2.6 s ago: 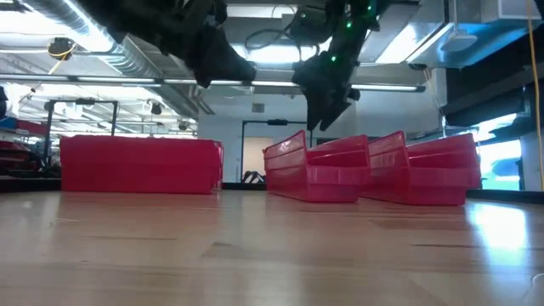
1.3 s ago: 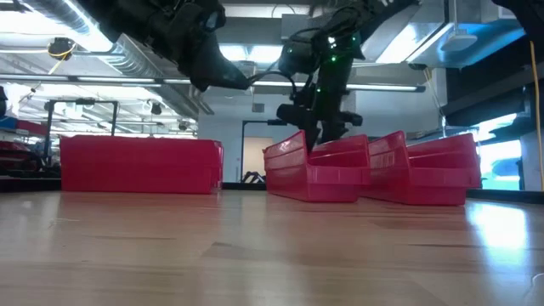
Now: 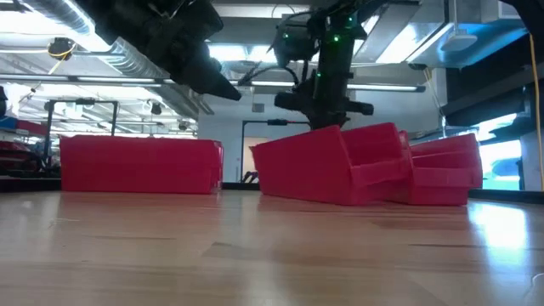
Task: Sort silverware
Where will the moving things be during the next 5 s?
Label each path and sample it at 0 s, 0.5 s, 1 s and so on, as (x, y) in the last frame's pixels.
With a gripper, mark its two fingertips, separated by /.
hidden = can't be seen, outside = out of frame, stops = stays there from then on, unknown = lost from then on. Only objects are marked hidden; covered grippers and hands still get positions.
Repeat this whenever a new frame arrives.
red plastic bin: (332, 165) (328, 164) (325, 163) (335, 163) (339, 162) (338, 162) (332, 163) (325, 164) (323, 164) (344, 162) (348, 162)
robot's right gripper: (321, 151)/(321, 151) (315, 145)/(315, 145) (321, 146)/(321, 146) (332, 147)/(332, 147) (337, 146)/(337, 146) (337, 147)/(337, 147) (321, 145)/(321, 145) (309, 143)/(309, 143) (322, 145)/(322, 145) (340, 146)/(340, 146) (343, 145)/(343, 145)

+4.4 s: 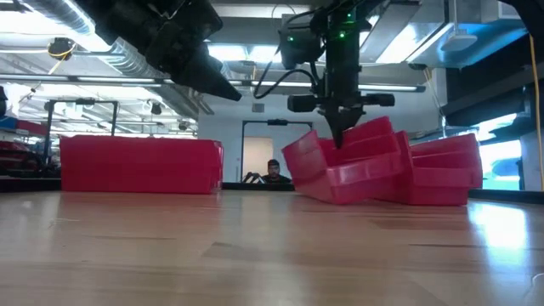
robot's right gripper: (338, 147)/(338, 147) (343, 145)/(343, 145) (343, 145)/(346, 145) (343, 148)/(351, 147) (336, 130)/(344, 129) (289, 121)/(296, 122) (283, 140)/(290, 141) (290, 143)/(297, 144) (285, 142)/(292, 144) (271, 127)/(278, 130) (282, 76)/(287, 79)

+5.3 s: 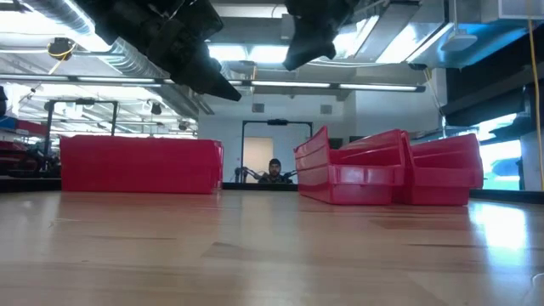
robot's left gripper: (240, 100)/(239, 99) (240, 100)/(239, 99) (240, 100)/(239, 99) (230, 85)/(230, 83) (183, 108)/(182, 107) (162, 130)/(158, 133) (164, 131)/(158, 133) (163, 132)/(158, 134) (158, 153)/(152, 156) (154, 157)/(151, 159) (155, 158)/(154, 158)
robot's right gripper: (284, 65)/(287, 68) (290, 65)/(291, 69) (306, 52)/(308, 56) (319, 43)/(321, 47) (305, 29)/(307, 34) (314, 44)/(316, 47) (331, 46)/(333, 51) (334, 63)/(336, 67) (334, 63)/(336, 67) (332, 60)/(334, 64) (330, 55)/(332, 60)

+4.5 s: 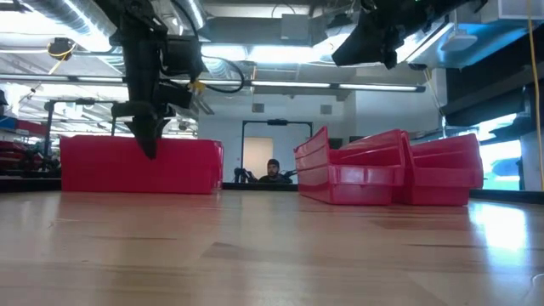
red plastic bin: (142, 165) (141, 165) (141, 165) (141, 165) (144, 165) (152, 164) (159, 164) (175, 163) (196, 158) (217, 153) (237, 153)
robot's left gripper: (154, 157)/(151, 159) (155, 158)/(154, 158) (164, 158)/(159, 161) (159, 168)/(153, 172) (159, 170)/(158, 170) (161, 171)/(161, 171) (157, 170)/(157, 170) (147, 169)/(147, 169) (164, 168)/(164, 168) (182, 156)/(182, 156) (205, 167)/(205, 167)
robot's right gripper: (332, 60)/(334, 64) (330, 55)/(332, 60) (330, 55)/(332, 60) (330, 55)/(332, 60) (321, 24)/(323, 31) (318, 11)/(319, 19) outside outside outside outside outside

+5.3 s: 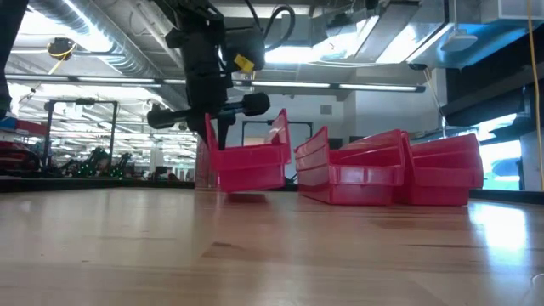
red plastic bin: (248, 155) (249, 156) (260, 156) (270, 157) (281, 156) (282, 158) (283, 159) (282, 162) (281, 166) (284, 166) (287, 166)
robot's left gripper: (220, 165)/(220, 165) (223, 167)/(223, 167) (233, 168)/(233, 168) (243, 168)/(243, 168) (250, 167)/(248, 167) (249, 167)/(247, 167) (248, 167)/(246, 167) (244, 168)/(242, 168) (252, 165)/(234, 170) (254, 152)/(236, 158) (262, 108)/(246, 114)

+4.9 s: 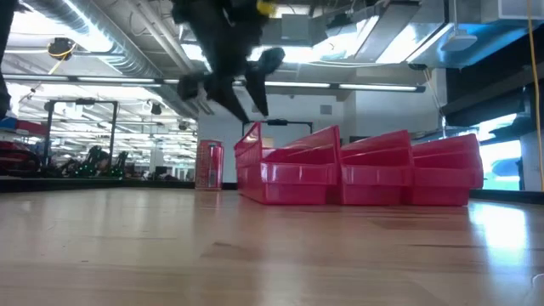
red plastic bin: (287, 166) (287, 166) (287, 166) (288, 166) (290, 166) (292, 166) (301, 166) stops
robot's left gripper: (265, 119)/(249, 126) (236, 100)/(231, 100) (214, 157)/(214, 158) (225, 162)/(226, 166) (234, 159)/(235, 162) (245, 168)/(247, 173) (256, 159)/(258, 163) (257, 158)/(258, 162) (241, 131)/(241, 132) (233, 33)/(232, 24) (228, 12)/(223, 1)

